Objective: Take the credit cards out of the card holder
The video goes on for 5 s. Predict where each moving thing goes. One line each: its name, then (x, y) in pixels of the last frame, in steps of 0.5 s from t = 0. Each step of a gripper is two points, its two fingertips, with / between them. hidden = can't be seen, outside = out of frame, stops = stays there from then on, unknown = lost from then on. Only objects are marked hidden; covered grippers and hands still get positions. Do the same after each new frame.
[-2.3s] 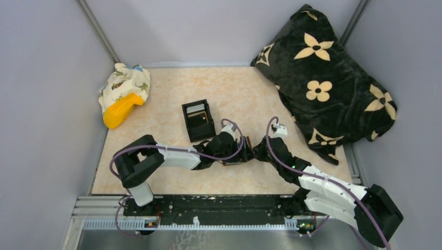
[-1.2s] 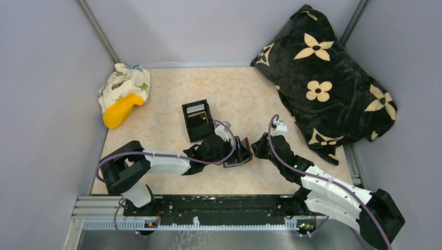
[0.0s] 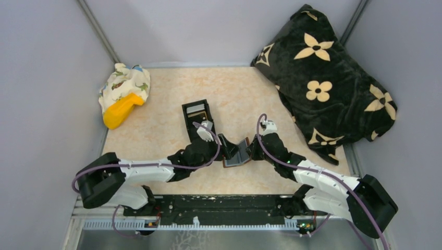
brown card holder: (237, 153) (240, 153) (240, 154) (240, 154) (242, 153) (245, 154) (248, 156) (249, 156) (248, 156) stops
black credit card: (243, 150) (247, 151) (248, 152) (248, 152) (251, 152) (253, 153) (255, 156) (256, 157) (254, 156) (251, 155) (247, 154)
robot's left gripper: (227, 147)/(240, 146) (233, 152)/(245, 152) (242, 155)/(254, 154) (242, 155)/(254, 154) (245, 153)/(256, 152) (247, 155)/(255, 155) (251, 157)/(253, 157) (253, 158)/(253, 158) (249, 156)/(249, 156) (244, 155)/(244, 155) (239, 153)/(239, 153)
robot's right gripper: (245, 149)/(245, 149) (251, 155)/(251, 155) (254, 156)/(254, 156) (255, 158)/(255, 158) (254, 157)/(254, 157) (253, 157)/(253, 157) (253, 157)/(253, 157) (255, 158)/(255, 158) stops

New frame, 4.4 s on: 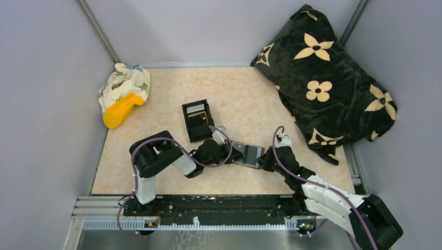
black credit card: (251, 155) (247, 154) (244, 153) (240, 151) (235, 143) (231, 136) stops
robot's left gripper: (245, 154)/(245, 154) (240, 154)/(240, 154) (237, 155)/(237, 155) (235, 152)/(235, 152) (230, 145)/(230, 145) (225, 137)/(225, 137) (225, 136)/(225, 136) (225, 136)/(225, 136) (226, 136)/(226, 136) (226, 139)/(226, 139) (226, 140)/(226, 140)
robot's right gripper: (257, 160)/(257, 160) (257, 160)/(257, 160) (257, 160)/(257, 160) (257, 159)/(257, 159) (256, 158)/(256, 158) (250, 149)/(255, 149) (243, 143)/(251, 141) (239, 141)/(245, 136) (237, 141)/(241, 138) (238, 138)/(238, 138) (236, 133)/(236, 133)

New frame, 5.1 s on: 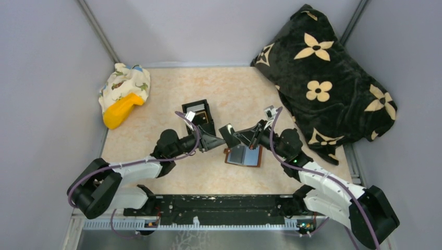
black credit card: (229, 135) (227, 133) (226, 125) (227, 121) (233, 125) (235, 128) (235, 128) (231, 127) (213, 114) (203, 117) (200, 121)
robot's left gripper: (225, 141)/(225, 141) (224, 144)/(225, 144) (201, 136)/(211, 135) (198, 125)/(212, 122) (199, 123)/(214, 122) (199, 131)/(214, 132) (195, 137)/(211, 139) (191, 142)/(207, 143) (184, 133)/(200, 132) (168, 135)/(183, 129) (167, 136)/(183, 130)
robot's right gripper: (234, 133)/(234, 133) (231, 129)/(231, 129) (227, 117)/(227, 117) (233, 118)/(233, 118) (238, 124)/(238, 124) (239, 125)/(239, 125) (239, 124)/(239, 124) (234, 124)/(234, 124) (214, 108)/(214, 108) (202, 116)/(202, 116) (193, 122)/(193, 122)

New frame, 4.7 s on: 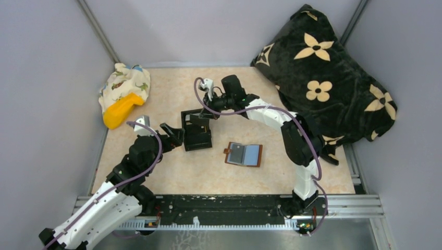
black credit card: (200, 120) (200, 121) (200, 121) (198, 123) (197, 124) (196, 125) (196, 127) stops
robot's left gripper: (167, 135)/(183, 129) (167, 136)/(183, 130) (167, 137)/(183, 131) (166, 136)/(183, 131) (166, 136)/(183, 131) (166, 136)/(184, 131) (167, 137)/(184, 132) (172, 135)/(189, 132) (204, 140)/(219, 142) (224, 150)/(237, 153) (232, 154)/(243, 157)
robot's right gripper: (199, 117)/(199, 117) (194, 124)/(194, 124) (193, 125)/(193, 125) (193, 126)/(193, 126) (192, 127)/(192, 127) (192, 124)/(192, 123) (192, 123)/(193, 122) (197, 111)/(198, 110) (232, 126)/(233, 125) (246, 145)/(249, 144) (250, 153)/(253, 152)

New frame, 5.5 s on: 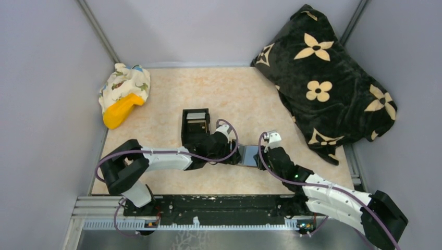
robot's left gripper: (230, 156)/(242, 158) (230, 156)/(241, 158) (233, 159)/(244, 161) (237, 155)/(248, 157) (233, 155)/(245, 157) (234, 156)/(247, 158) (240, 158)/(252, 159) (242, 156)/(254, 157) (232, 155)/(246, 155) stops

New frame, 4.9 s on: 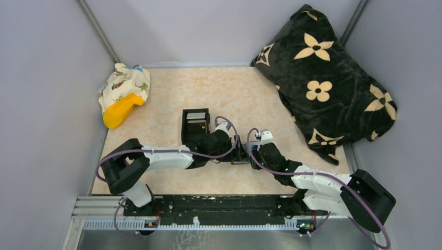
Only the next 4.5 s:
robot's right gripper: (249, 158)/(252, 158) (250, 159)/(252, 158) (249, 159)/(252, 158) (249, 158)/(251, 157) (249, 158)/(251, 157) (249, 158)/(251, 157) (249, 157)/(252, 157) (250, 157)/(256, 156) (259, 149)/(266, 149) (269, 150)/(276, 151)

